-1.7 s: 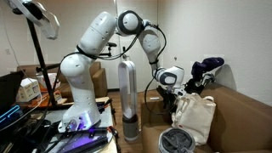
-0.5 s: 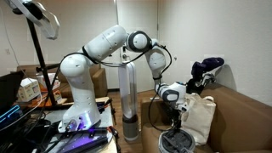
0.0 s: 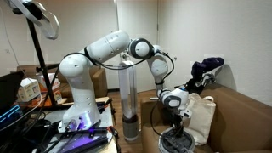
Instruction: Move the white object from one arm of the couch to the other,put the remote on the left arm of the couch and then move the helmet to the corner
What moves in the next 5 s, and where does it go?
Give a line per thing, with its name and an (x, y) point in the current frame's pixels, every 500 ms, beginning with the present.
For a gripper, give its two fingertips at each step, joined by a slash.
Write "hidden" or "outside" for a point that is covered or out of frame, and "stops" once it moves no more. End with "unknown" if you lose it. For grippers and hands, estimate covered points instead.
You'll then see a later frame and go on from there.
white bicycle helmet: (177, 143) (179, 142) (181, 141) (183, 140) (181, 134) (176, 127) (172, 124) (169, 123) (166, 123) (162, 123) (158, 123)
gripper: (177, 136)/(172, 128) (178, 138)/(173, 131) (177, 135)/(175, 132) (180, 130)/(177, 127) (178, 123)/(176, 120) (172, 118)/(170, 115) (165, 111)/(162, 109) (160, 111)/(158, 108) (162, 113)/(159, 110) (159, 113)/(157, 110) (156, 111)/(153, 107)

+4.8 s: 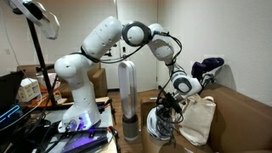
white bicycle helmet: (160, 123) (155, 122) (150, 120) (147, 119) (150, 118) (152, 117) (151, 113) (151, 113) (151, 114) stops
gripper: (157, 112)/(154, 108) (155, 112)/(153, 108) (150, 109)/(149, 105) (150, 109)/(149, 106) (153, 108)/(153, 104) (156, 109)/(156, 106) (154, 105)/(154, 102) (153, 106)/(153, 103) (153, 108)/(153, 105) stops

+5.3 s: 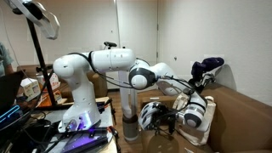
white bicycle helmet: (153, 116) (152, 117) (150, 118) (151, 119) (156, 121) (161, 123) (165, 124) (169, 122) (174, 116) (177, 113) (181, 114)
gripper: (154, 109)/(153, 106) (153, 110)/(153, 106) (152, 110)/(152, 106) (152, 110)/(152, 107) (154, 111)/(154, 108) (159, 115)/(157, 112) (162, 118)/(160, 115) (165, 116)/(163, 114) (172, 111)/(170, 108) (171, 102)/(169, 99) (177, 104)/(174, 101)

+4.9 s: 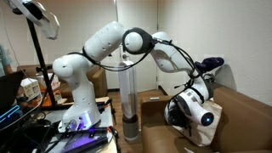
white bicycle helmet: (178, 112) (199, 125) (206, 130) (221, 136) (223, 140) (220, 142) (214, 143) (218, 144) (221, 144) stops
gripper: (175, 103)/(173, 100) (191, 113)/(188, 109) (194, 117)/(191, 113) (209, 122)/(205, 117) (212, 129)/(208, 124) (209, 130)/(206, 126) (207, 129)/(203, 125) (210, 132)/(207, 127) (213, 131)/(210, 126) stops

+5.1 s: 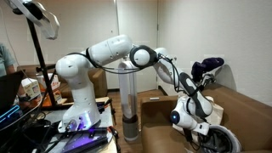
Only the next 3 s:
white bicycle helmet: (221, 144) (221, 144) (219, 146) (216, 148) (214, 148) stops
gripper: (213, 131)/(211, 126) (214, 131)/(211, 126) (214, 134)/(210, 126) (215, 136)/(209, 122) (209, 123)/(202, 111) (194, 116)/(185, 105) (186, 113)/(176, 103)

